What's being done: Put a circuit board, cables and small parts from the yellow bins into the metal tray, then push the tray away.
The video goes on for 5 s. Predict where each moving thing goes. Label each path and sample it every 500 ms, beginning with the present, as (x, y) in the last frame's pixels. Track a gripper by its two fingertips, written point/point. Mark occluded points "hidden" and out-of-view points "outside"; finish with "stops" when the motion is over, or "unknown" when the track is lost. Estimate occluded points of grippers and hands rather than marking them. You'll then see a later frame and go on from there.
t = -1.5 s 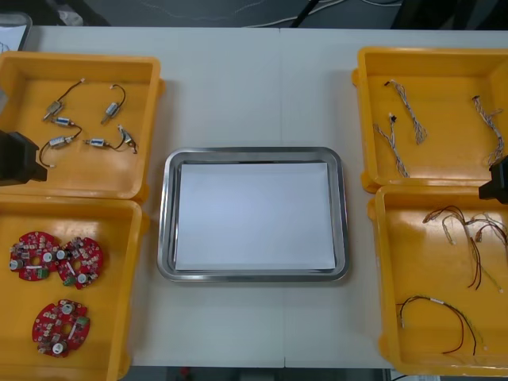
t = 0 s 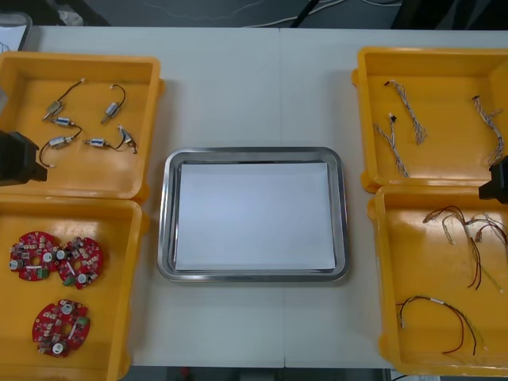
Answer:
robot's left gripper: (43, 177)/(12, 181) (43, 177)/(12, 181) (43, 177)/(12, 181) (43, 177)/(12, 181) (45, 182)/(14, 185) (46, 202)/(20, 193) (17, 199)/outside (6, 231)/outside outside outside (20, 257)/outside
robot's right gripper: (481, 196)/outside (481, 196)/outside (481, 196)/outside (481, 196)/outside (481, 196)/outside (482, 223)/outside (482, 252)/outside (477, 277)/(498, 259) (471, 290)/(485, 267) (456, 298)/(470, 275) (441, 306)/(456, 284)

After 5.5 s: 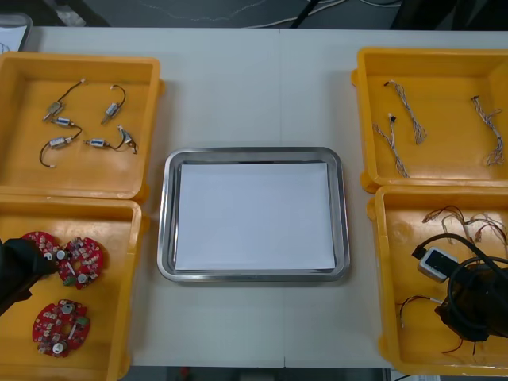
red, black and yellow cable: (442, 319) (442, 319) (442, 319) (440, 320) (441, 320) (451, 312) (459, 277) (467, 242) (466, 211) (453, 198) (441, 203)
robot's left gripper: (54, 269)/(30, 291) (55, 285)/(33, 309) (69, 290)/(47, 313) (61, 310)/(37, 336) (56, 298)/(31, 322) (66, 293)/(43, 317) (76, 296)/(54, 321) (86, 295)/(65, 318) (81, 305)/(60, 329) (88, 304)/(68, 329) (93, 306)/(73, 330)
robot's right gripper: (439, 311)/(453, 290) (433, 314)/(447, 293) (425, 313)/(439, 293) (432, 303)/(432, 302) (434, 307)/(434, 306) (458, 300)/(459, 299) (479, 273)/(480, 273) (487, 227)/(487, 226) (483, 190)/(484, 190) (464, 195)/(465, 195) (454, 197)/(455, 197)

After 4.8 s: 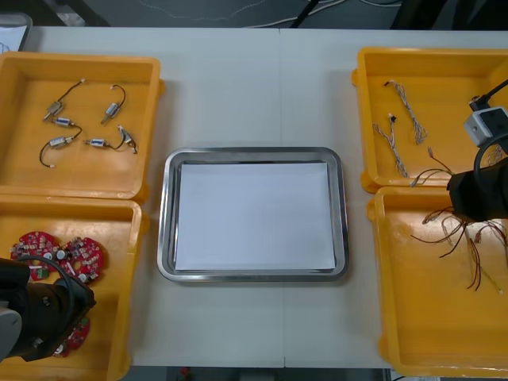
round red circuit board: (61, 328) (61, 328) (61, 328) (60, 328) (57, 328) (54, 323) (38, 298) (31, 255) (78, 213) (152, 197) hidden
red, black and yellow cable: (444, 200) (435, 206) (427, 214) (421, 220) stops
robot's left gripper: (91, 304)/(71, 328) (93, 312)/(73, 336) (92, 311)/(73, 336) (90, 314)/(71, 338) (82, 325)/(79, 329) (76, 323)/(73, 327) (67, 296)/(64, 300) (45, 260)/(41, 263) (102, 216)/(98, 217) (167, 219)/(163, 219) (197, 234)/(193, 234)
robot's right gripper: (458, 195)/(459, 195) (449, 203)/(450, 203) (444, 212)/(445, 212) (434, 214)/(435, 214) stops

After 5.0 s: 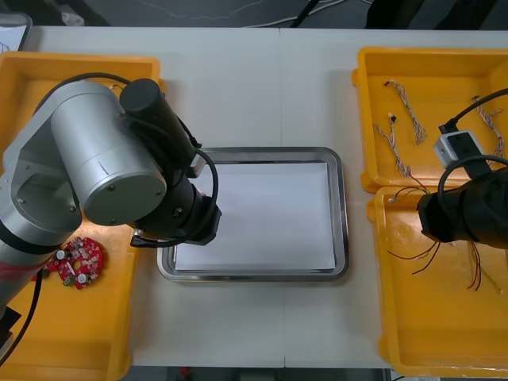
round red circuit board: hidden hidden (191, 234) (198, 231) (203, 228) (202, 229) stops
red, black and yellow cable: (421, 220) (421, 220) (421, 220) (421, 220) (421, 220) (421, 220) (421, 220) (421, 220) (420, 220) (412, 223) (378, 234)
robot's left gripper: (197, 234)/(193, 234) (203, 247)/(199, 247) (203, 253)/(199, 252) (212, 246)/(208, 246) (215, 247)/(211, 247) (213, 248)/(210, 247) (221, 247)/(204, 246) (226, 247)/(200, 244) (217, 212)/(189, 212) (151, 162)/(121, 166) (94, 131)/(64, 134)
robot's right gripper: (434, 213)/(435, 213) (434, 213)/(435, 213) (434, 213)/(435, 213) (434, 213)/(435, 213) (434, 213)/(435, 213) (434, 213)/(434, 213) (434, 213)/(434, 213) (434, 213)/(434, 213) (434, 213)/(434, 213) (424, 215)/(425, 215) (385, 224)/(386, 223)

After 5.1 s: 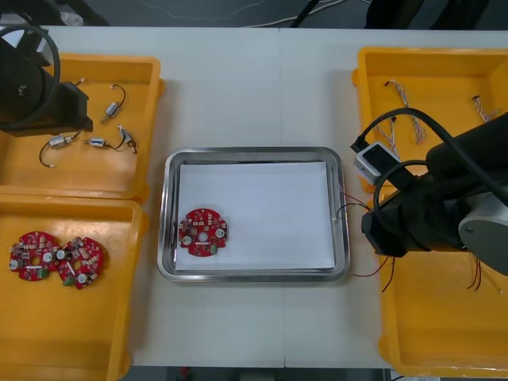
red, black and yellow cable: (371, 236) (327, 233) (306, 242) (292, 248) (291, 250) stops
robot's left gripper: (89, 128)/(60, 131) (78, 116)/(50, 122) (67, 109)/(38, 113) (57, 114)/(31, 106) (54, 124)/(33, 111) (49, 149)/(37, 131) (29, 148)/(15, 130) (41, 140)/(27, 123) (46, 137)/(32, 121) (54, 142)/(40, 126) (60, 147)/(46, 131)
robot's right gripper: (376, 223)/(376, 222) (328, 223)/(329, 222) (291, 228)/(291, 227) (283, 233)/(283, 232) (287, 238)/(287, 237) (287, 244)/(288, 224) (296, 227)/(299, 206) (308, 202)/(321, 184) (346, 187)/(368, 179) (414, 179)/(439, 179) (457, 168)/(482, 174)

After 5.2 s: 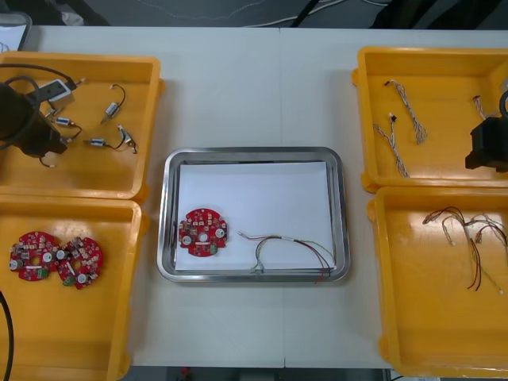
small silver solenoid with wire: (56, 148) (56, 148) (56, 148) (53, 149) (51, 150) (46, 148) (42, 134) (84, 127) (125, 139) (163, 167) (183, 175)
robot's left gripper: (64, 149)/(50, 134) (69, 149)/(55, 133) (69, 147)/(59, 136) (66, 143)/(62, 139) (72, 152)/(68, 148) (51, 142)/(48, 137) (45, 121)/(40, 118) (79, 102)/(73, 98) (133, 131)/(126, 130) (163, 164)/(156, 162) (189, 174)/(182, 172)
robot's right gripper: (468, 166)/(493, 170) (482, 152)/(506, 155) (482, 144)/(506, 147) (462, 145)/(486, 147) (428, 141)/(450, 143) (401, 147)/(421, 149) (393, 155)/(413, 157) (390, 155)/(409, 156) (387, 156)/(406, 158) (399, 155)/(399, 155) (400, 156)/(400, 156)

